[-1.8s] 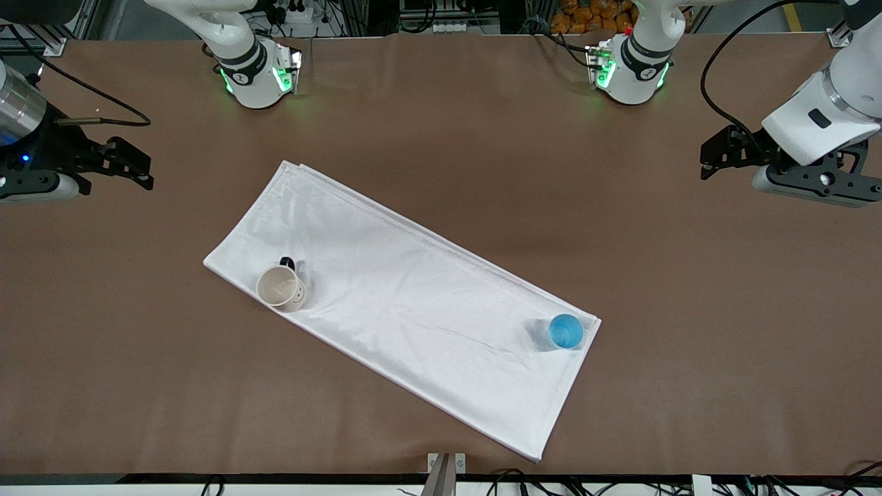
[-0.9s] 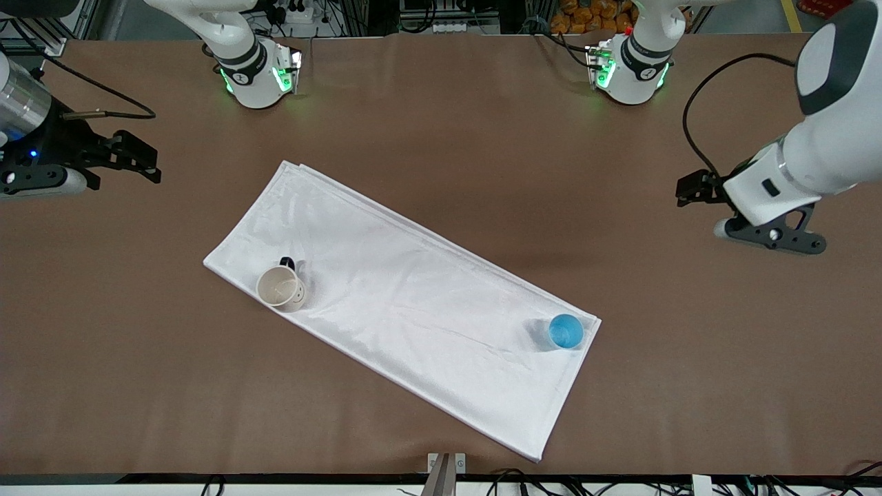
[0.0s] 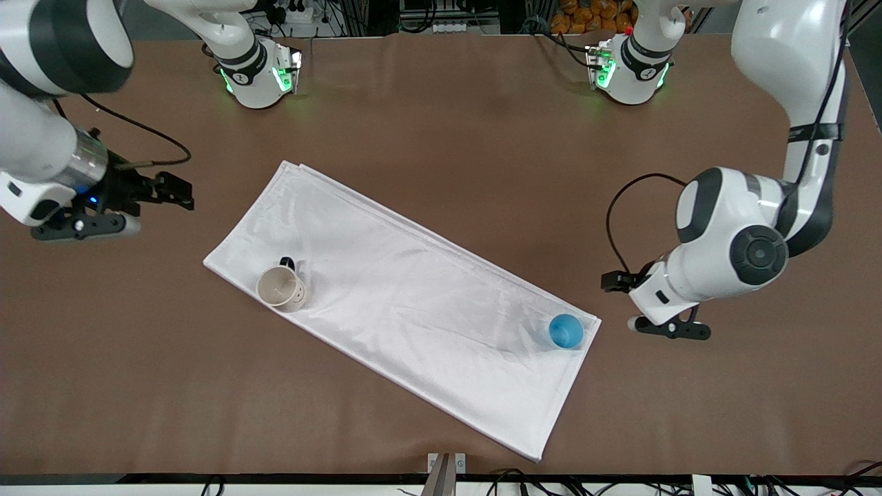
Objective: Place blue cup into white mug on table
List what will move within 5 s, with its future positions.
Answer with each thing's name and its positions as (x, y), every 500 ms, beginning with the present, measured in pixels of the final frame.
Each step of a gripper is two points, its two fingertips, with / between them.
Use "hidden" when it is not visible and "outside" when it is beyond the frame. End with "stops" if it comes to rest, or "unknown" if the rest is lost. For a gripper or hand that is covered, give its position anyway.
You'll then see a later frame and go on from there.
white mug with black handle: (283, 287) (283, 287) (283, 287) (283, 287) (283, 288) (283, 289) (296, 289) (345, 275) (417, 249) (478, 223) (505, 214)
blue cup: (565, 331) (565, 331) (565, 331) (567, 330) (569, 330) (571, 329) (591, 296) (617, 264) (639, 246) stops
robot's left gripper: (608, 289)/(650, 294) (579, 315)/(620, 316) (567, 335)/(605, 332) (563, 334)/(600, 331) (567, 335)/(582, 333) (583, 331)/(584, 331) (608, 298)/(610, 298) (625, 261)/(627, 261) (664, 247)/(666, 247) (656, 245)/(658, 245) (656, 244)/(658, 244)
robot's right gripper: (141, 211)/(190, 205) (210, 249)/(253, 245) (253, 254)/(291, 252) (265, 257)/(302, 257) (268, 264)/(299, 264) (277, 269)/(287, 269) (285, 266)/(292, 266) (342, 245)/(350, 246) (421, 220)/(429, 220) (478, 196)/(486, 196) (499, 193)/(506, 192)

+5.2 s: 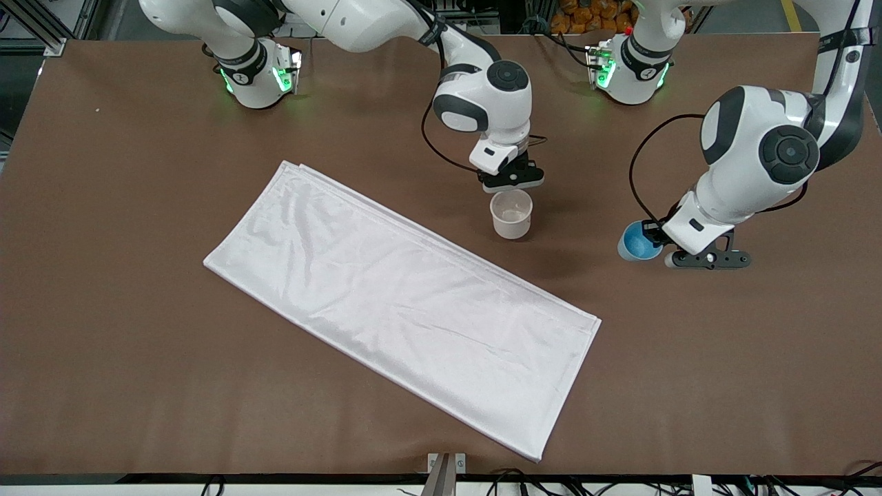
blue cup: (639, 241) (639, 241) (633, 240) (574, 219) (528, 200) (517, 201) (517, 211) stops
robot's left gripper: (656, 244)/(658, 244) (657, 244)/(659, 244) (649, 243)/(651, 243) (589, 221)/(591, 221) (542, 198)/(544, 198) (529, 198)/(531, 198) (522, 213)/(537, 211) (544, 252)/(586, 242) (567, 250)/(611, 245) (637, 244)/(687, 250) (698, 209)/(754, 211)
robot's right gripper: (502, 194)/(509, 193) (503, 192)/(510, 191) (488, 191)/(517, 188) (464, 150)/(508, 148) (372, 132)/(426, 128) (215, 132)/(277, 132) (74, 156)/(137, 154) (55, 200)/(112, 202) (71, 219)/(124, 222) (85, 216)/(138, 217) (99, 215)/(152, 214)

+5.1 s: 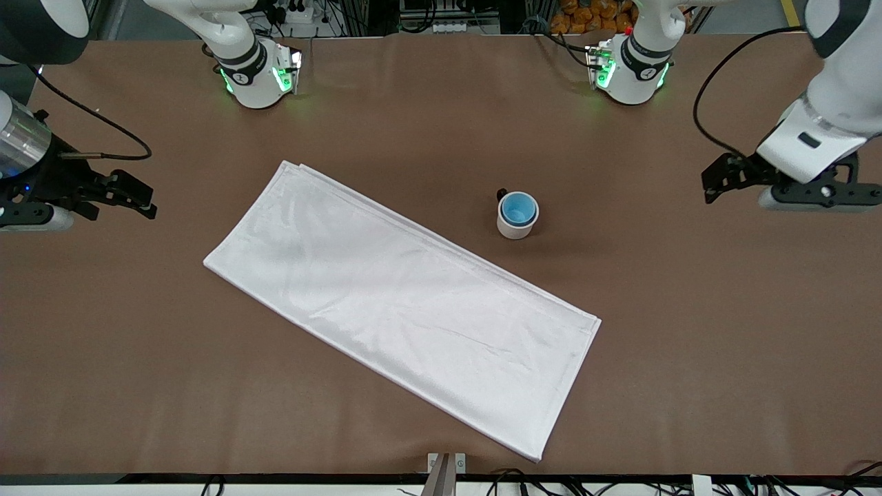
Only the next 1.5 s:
robot's left gripper: (709, 200)/(766, 202) (731, 169)/(790, 174) stops

